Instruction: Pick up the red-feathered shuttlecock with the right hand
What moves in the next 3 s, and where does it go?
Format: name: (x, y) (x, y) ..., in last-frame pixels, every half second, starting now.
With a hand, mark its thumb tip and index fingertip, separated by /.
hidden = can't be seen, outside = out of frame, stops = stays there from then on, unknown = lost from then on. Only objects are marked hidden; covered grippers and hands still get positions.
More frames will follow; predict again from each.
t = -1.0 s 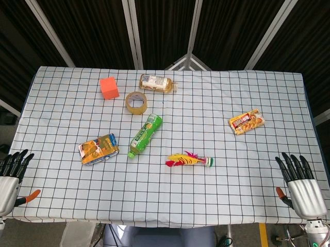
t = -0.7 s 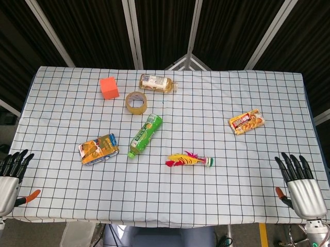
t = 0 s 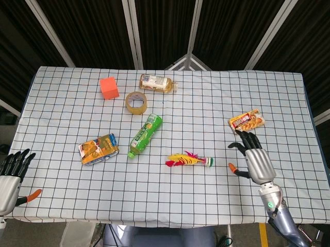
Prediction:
red and yellow feathered shuttlecock: (189, 160) (189, 160) (189, 160) (188, 160) (187, 159) (193, 151) (201, 152)
right robot hand: (229, 164)/(228, 147) (186, 168)/(186, 156) (173, 164)/(174, 156) (171, 158)/(172, 156) (172, 155)/(173, 154) (190, 144)/(191, 142) (207, 142)/(208, 139)

